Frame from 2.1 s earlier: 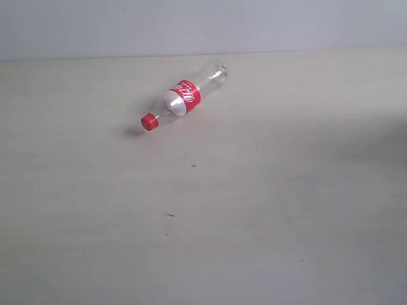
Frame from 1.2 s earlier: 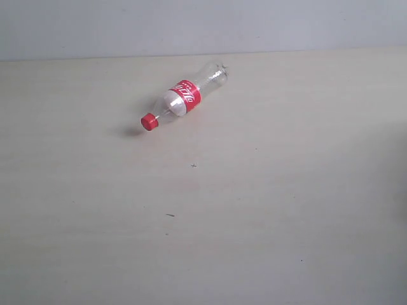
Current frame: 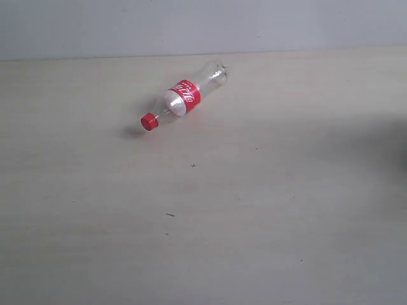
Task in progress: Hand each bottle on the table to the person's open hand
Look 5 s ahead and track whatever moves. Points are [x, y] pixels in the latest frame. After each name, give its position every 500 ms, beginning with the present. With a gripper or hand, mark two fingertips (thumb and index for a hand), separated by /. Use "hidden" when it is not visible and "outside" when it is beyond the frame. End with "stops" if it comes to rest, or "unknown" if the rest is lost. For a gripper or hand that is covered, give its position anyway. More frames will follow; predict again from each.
person's hand: outside [305, 59]/[262, 84] [297, 81]/[253, 107] [298, 80]/[253, 105] [298, 79]/[254, 104] [298, 79]/[254, 102] stops

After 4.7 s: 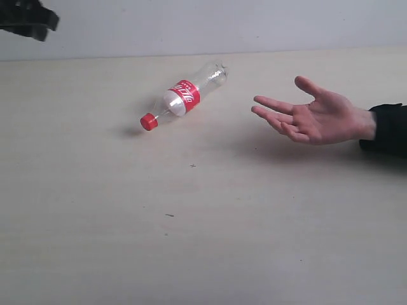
clear plastic cola bottle with red cap: [187, 95] [187, 95] [187, 95] [185, 93] [177, 77] [166, 41] [219, 41] [272, 53] [302, 71] [315, 92] [319, 106]
black robot gripper: [45, 38]/[24, 25] [143, 68]/[120, 54] [201, 93]/[175, 77] [196, 105]/[173, 88] [188, 95]/[169, 77] [175, 57]/[157, 38] [224, 60]/[210, 36] [263, 71]/[264, 43] [280, 84]/[297, 55] [287, 101]/[312, 76] [290, 112]/[316, 88]
person's hand: [297, 79]/[255, 98] [297, 78]/[255, 98] [298, 78]/[255, 98] [298, 77]/[256, 99] [300, 77]/[256, 100] [300, 78]/[256, 100] [300, 78]/[256, 100] [301, 79]/[257, 99] [302, 81]/[258, 100] [306, 81]/[263, 104] [318, 84]/[272, 117]

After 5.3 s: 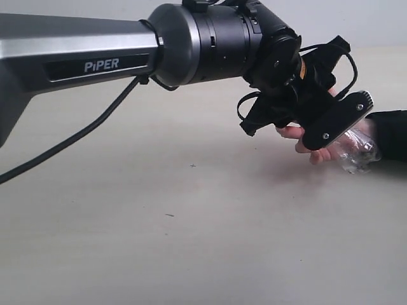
clear plastic cola bottle with red cap: [321, 114] [319, 118] [316, 115] [315, 107] hidden hidden hidden hidden hidden hidden hidden
black robot gripper: [291, 119]/[318, 95] [279, 129]/[331, 86] [286, 107]/[332, 57] outside outside outside outside outside outside outside outside
person's hand: [325, 86]/[277, 125] [323, 86]/[279, 127] [313, 78]/[273, 109] [308, 65]/[271, 90] outside outside outside outside outside outside outside

